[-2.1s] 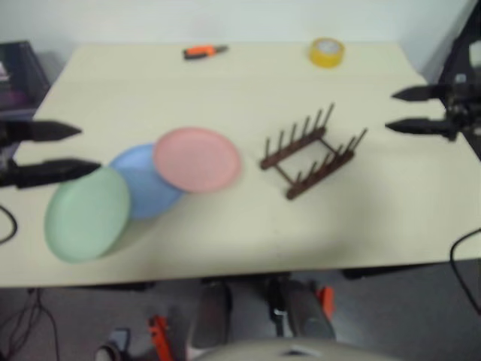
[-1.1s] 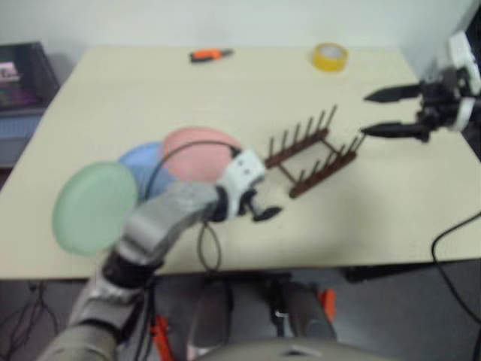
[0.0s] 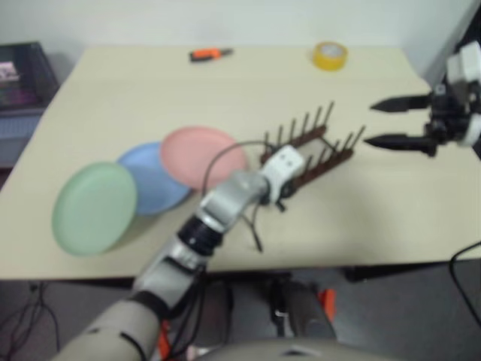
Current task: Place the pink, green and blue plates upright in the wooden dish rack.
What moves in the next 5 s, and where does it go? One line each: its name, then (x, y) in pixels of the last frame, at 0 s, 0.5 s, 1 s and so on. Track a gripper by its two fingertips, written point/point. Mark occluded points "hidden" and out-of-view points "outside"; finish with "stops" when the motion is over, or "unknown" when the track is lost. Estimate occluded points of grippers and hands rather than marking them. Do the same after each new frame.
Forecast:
dark wooden dish rack: (309, 153) (338, 165) (336, 163) (335, 164) (336, 165) (336, 165) (325, 156) (315, 147) (314, 141) (316, 140) (319, 139)
pink plate: (203, 157) (204, 156) (204, 156) (205, 157) (206, 158) (207, 159) (202, 160) (196, 160) (193, 162) (190, 163) (194, 161)
green plate: (95, 208) (95, 207) (95, 207) (97, 207) (98, 208) (100, 208) (97, 211) (92, 214) (85, 219) (78, 223) (83, 219)
blue plate: (153, 178) (154, 177) (154, 177) (155, 177) (156, 178) (157, 178) (153, 181) (148, 182) (144, 185) (139, 187) (144, 184)
left gripper: (286, 184)/(295, 190) (294, 184)/(301, 193) (295, 182)/(302, 192) (297, 182)/(306, 195) (301, 184)/(311, 198) (304, 185)/(316, 202) (302, 171)/(313, 187) (294, 157)/(305, 172) (271, 140)/(284, 158) (184, 96)/(206, 117) (139, 104)/(168, 117)
right gripper: (369, 108)/(363, 141) (374, 119)/(370, 152) (380, 123)/(371, 156) (377, 140)/(367, 167) (375, 162)/(361, 182) (372, 183)/(356, 196) (357, 173)/(344, 184) (344, 163)/(332, 174) (335, 152)/(324, 165) (312, 134)/(304, 160) (306, 136)/(292, 166)

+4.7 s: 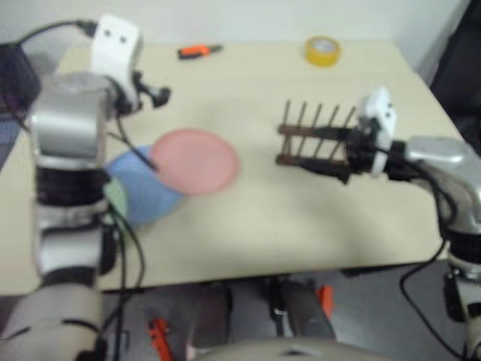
pink plate: (195, 162) (194, 161) (195, 159) (197, 160) (199, 161) (207, 141) (217, 118) (221, 97) (236, 66) (273, 29) (316, 47)
left gripper: (141, 76)/(170, 94) (138, 123)/(167, 133) (144, 150)/(171, 159) (151, 149)/(168, 153) (157, 148)/(164, 146) (165, 124)/(170, 120) (176, 96)/(181, 92) (170, 71)/(177, 69) (128, 36)/(145, 40) (132, 63)/(155, 89) (170, 98)/(187, 125)
right gripper: (308, 132)/(294, 162) (304, 138)/(292, 169) (305, 141)/(292, 172) (303, 142)/(290, 173) (302, 142)/(288, 173) (275, 139)/(266, 166) (241, 140)/(236, 159) (220, 135)/(219, 141) (234, 88)/(231, 92) (271, 21)/(267, 24) (317, 38)/(312, 41)

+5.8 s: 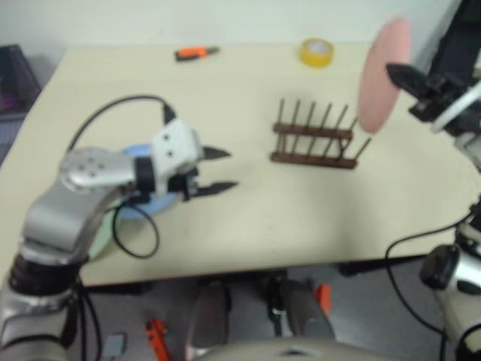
dark wooden dish rack: (315, 138) (315, 139) (314, 139) (312, 139) (303, 138) (309, 139) stops
pink plate: (384, 76) (380, 86) (373, 103) (365, 117) (356, 116) (362, 119) (362, 119) (363, 120) (365, 120) (364, 120) (361, 120)
green plate: (79, 217) (79, 217) (79, 218) (74, 220) (63, 228) (68, 222) (71, 218) (76, 214) (82, 203) (71, 160) (130, 100)
blue plate: (141, 181) (141, 181) (141, 181) (137, 183) (127, 188) (133, 184) (134, 184) (134, 182) (135, 176) (148, 179) (142, 182)
left gripper: (232, 154)/(240, 183) (230, 158)/(237, 188) (225, 159)/(232, 188) (186, 150)/(197, 178) (51, 145)/(75, 166) (0, 208)/(20, 221) (28, 231)/(42, 228) (50, 247)/(58, 232) (40, 230)/(43, 222) (12, 178)/(15, 171) (74, 94)/(78, 87)
right gripper: (390, 64)/(386, 67) (388, 74)/(384, 76) (388, 76)/(383, 78) (391, 41)/(378, 47) (326, 22)/(306, 44) (262, 94)/(247, 114) (253, 119)/(244, 147) (245, 142)/(241, 175) (244, 148)/(241, 182) (231, 147)/(229, 183) (189, 139)/(191, 181)

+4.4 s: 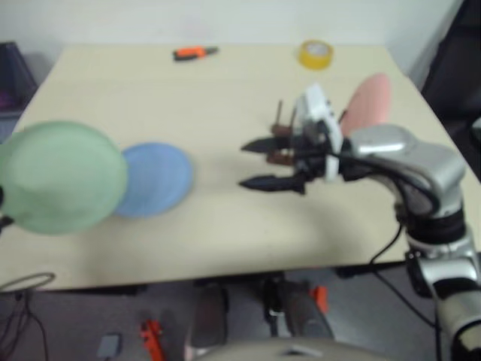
green plate: (60, 177) (116, 95) (184, 123) (195, 118) (205, 117) (232, 87) (310, 8) (334, 60) (336, 77) (328, 98) (322, 116)
blue plate: (149, 179) (144, 181) (137, 183) (138, 183) (138, 183) (139, 182) (147, 179) (141, 182) stops
left gripper: (0, 200)/(3, 193) (58, 91)/(62, 84) (138, 104)/(143, 99) (153, 95)/(159, 89) (170, 89)/(176, 82) (156, 42)/(170, 58) (101, 92)/(129, 132) (166, 126)/(185, 159) (168, 125)/(188, 159) (164, 125)/(184, 157) (147, 120)/(171, 148)
right gripper: (240, 148)/(238, 183) (191, 140)/(193, 181) (179, 138)/(181, 178) (192, 145)/(193, 170) (204, 150)/(202, 157) (234, 110)/(232, 112) (317, 0)/(313, 0) (340, 35)/(335, 37) (344, 49)/(340, 50) (342, 50)/(333, 51) (345, 46)/(334, 47)

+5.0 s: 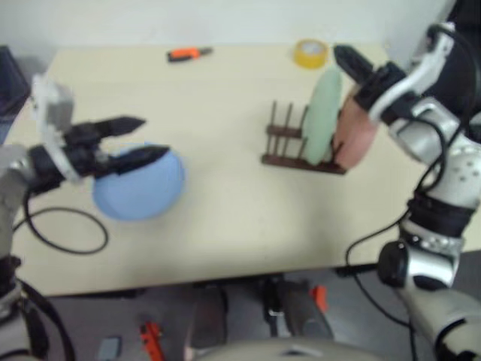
blue plate: (139, 183) (134, 186) (138, 184) (143, 172) (159, 127) (187, 125) (211, 120) (204, 107) (197, 94) (232, 55) (288, 27)
left gripper: (147, 120)/(171, 148) (41, 137)/(77, 143) (101, 198)/(119, 187) (110, 173)/(115, 169) (116, 109)/(120, 104) (146, 100)/(150, 95) (173, 90)/(178, 86) (164, 71)/(170, 65) (155, 51)/(162, 44) (134, 58)/(145, 69) (182, 166)/(194, 192)
right gripper: (345, 46)/(334, 47) (341, 0)/(329, 0) (260, 89)/(238, 111) (244, 106)/(227, 135) (208, 143)/(205, 181) (206, 139)/(205, 174) (216, 133)/(216, 168) (214, 133)/(213, 155) (211, 133)/(209, 142) (242, 84)/(239, 88) (287, 23)/(282, 25)

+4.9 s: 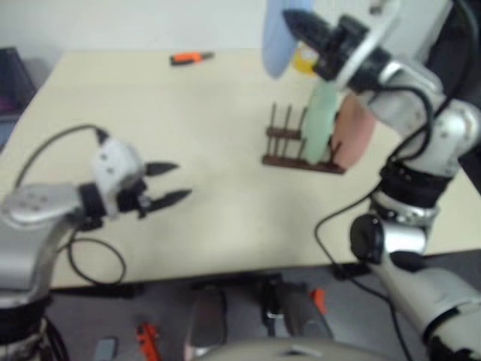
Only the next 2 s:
blue plate: (287, 17) (290, 58) (290, 77) (283, 102) (280, 111)
left gripper: (180, 165)/(192, 191) (188, 168)/(199, 194) (189, 169)/(201, 194) (187, 168)/(198, 194) (149, 131)/(165, 158)
right gripper: (287, 10)/(282, 12) (287, 59)/(282, 61) (285, 81)/(280, 84) (292, 66)/(281, 69) (381, 65)/(365, 80)

